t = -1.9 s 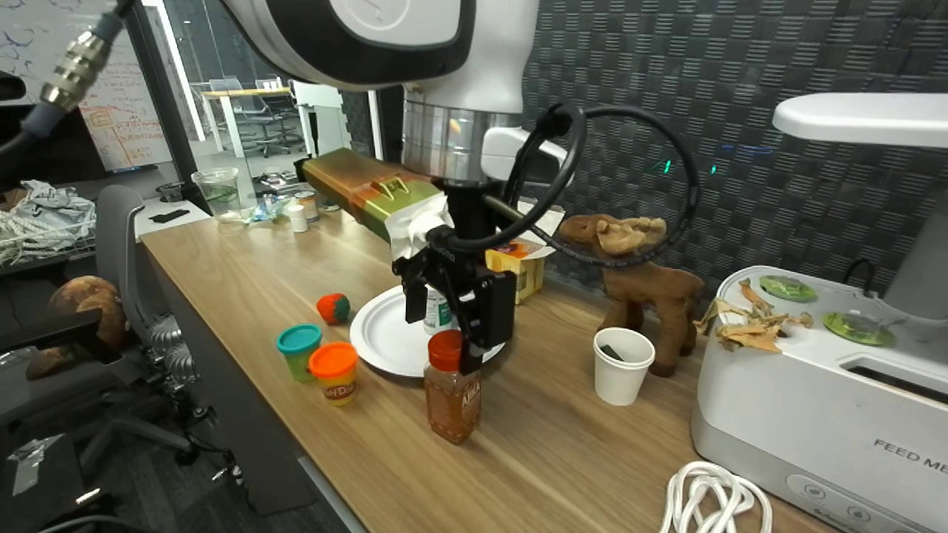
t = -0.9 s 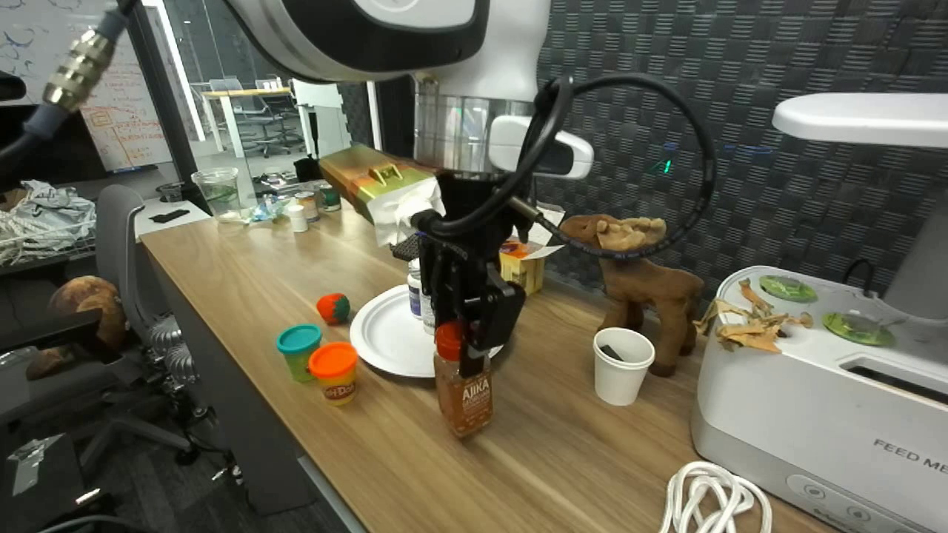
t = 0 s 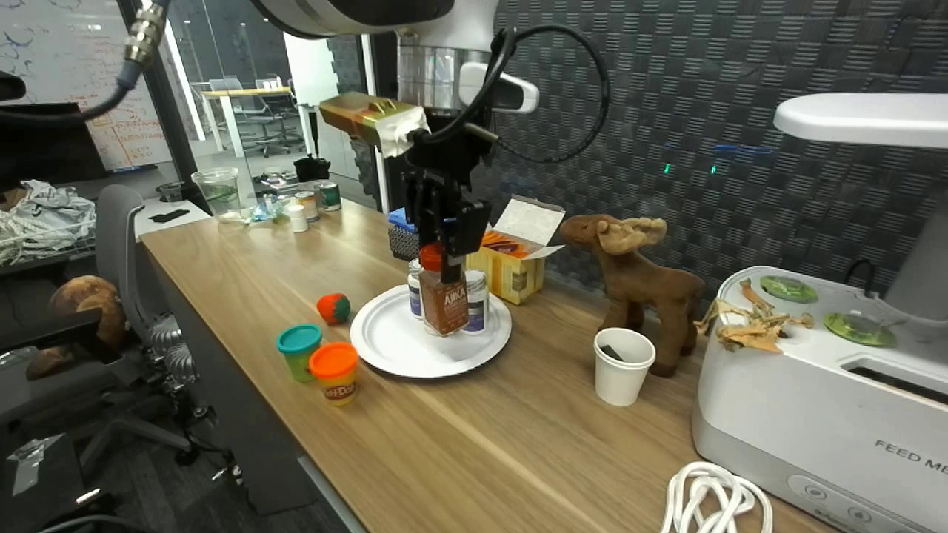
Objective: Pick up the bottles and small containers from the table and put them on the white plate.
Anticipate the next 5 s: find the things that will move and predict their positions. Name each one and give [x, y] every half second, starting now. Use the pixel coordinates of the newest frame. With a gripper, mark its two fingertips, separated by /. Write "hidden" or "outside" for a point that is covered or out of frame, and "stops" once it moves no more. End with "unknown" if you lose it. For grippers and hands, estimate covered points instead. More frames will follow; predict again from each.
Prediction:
spice bottle with red cap: [443, 292] [446, 311] [452, 317] stops
gripper: [450, 283]/[429, 267] [454, 304]/[434, 288] [460, 310]/[440, 294] [473, 295]/[436, 265] [400, 261]/[380, 220] [332, 287]/[332, 238] [331, 336]/[339, 291] [332, 340]/[344, 297] [315, 333]/[330, 285] [315, 338]/[330, 290] [323, 366]/[340, 314]

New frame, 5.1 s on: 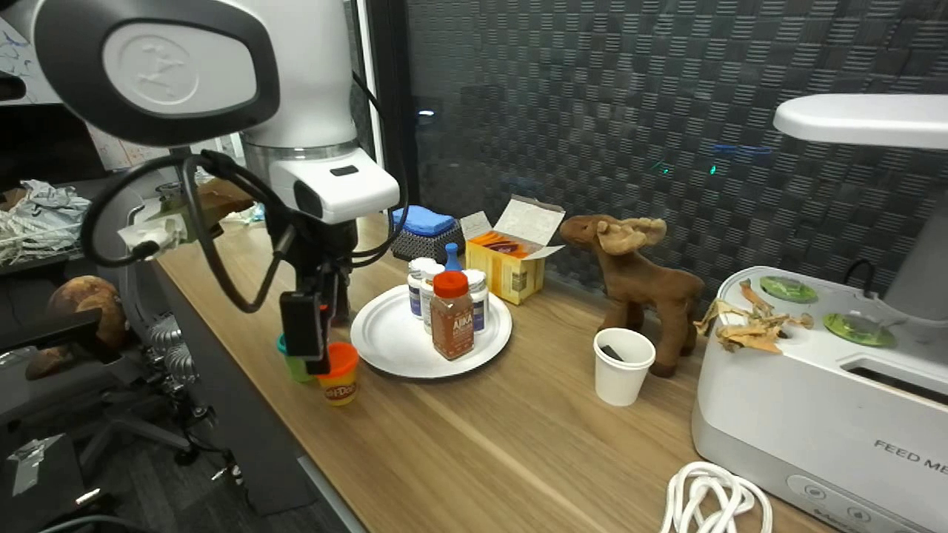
Play-Doh tub with orange lid: [335, 373] [335, 373] [335, 376] [361, 353] [387, 329] [408, 325] [420, 331] stops
gripper: [321, 371]/[339, 318] [314, 396]/[334, 342] [324, 398]/[335, 366] [337, 380]/[350, 351] [374, 345]/[384, 320] [400, 341]/[407, 319] [412, 347]/[419, 322] [408, 362]/[421, 318] [386, 337]/[398, 291] [330, 323]/[341, 281] [286, 357]/[299, 316]

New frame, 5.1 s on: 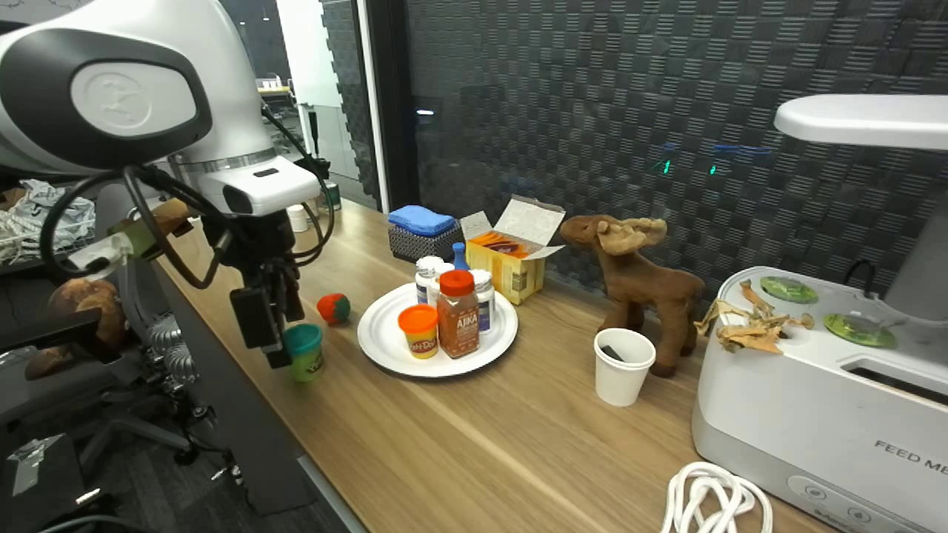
green tub with teal lid: [301, 352] [302, 350] [303, 348] [315, 336] [350, 307] [381, 300] [397, 303] stops
gripper: [284, 362]/[295, 321] [300, 354]/[304, 314] [305, 356]/[306, 331] [311, 336]/[313, 312] [353, 296]/[353, 274] [389, 306]/[387, 284] [403, 306]/[401, 286] [397, 305]/[392, 273] [346, 302]/[344, 269] [321, 310]/[324, 274] [326, 319]/[329, 281]

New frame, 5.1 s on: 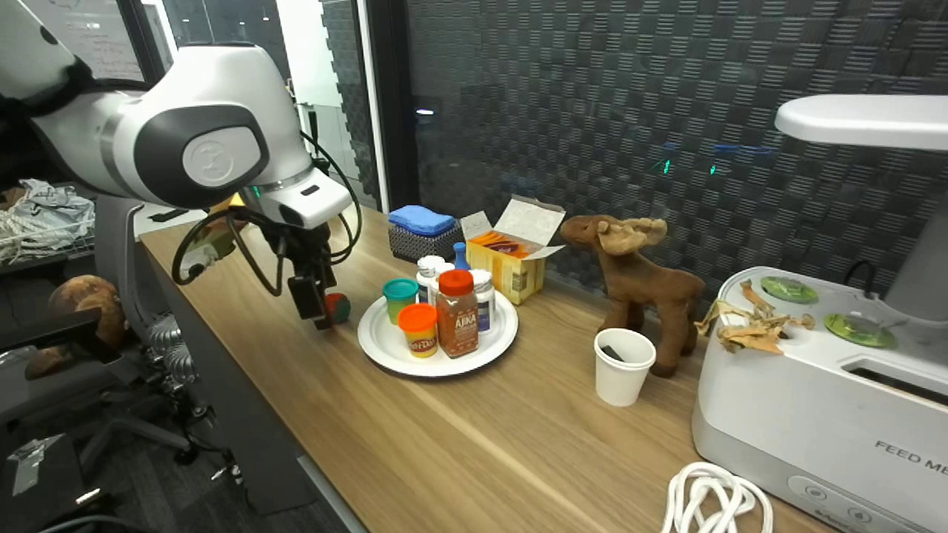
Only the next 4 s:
red toy strawberry: [333, 309] [333, 309] [334, 313] [347, 316] [376, 319] [396, 325] stops
gripper: [326, 325]/[329, 287] [333, 325]/[335, 303] [325, 331]/[329, 309] [344, 337]/[351, 312] [368, 342]/[376, 316] [367, 348]/[380, 300] [357, 348]/[368, 298] [311, 338]/[330, 289] [207, 332]/[224, 287]

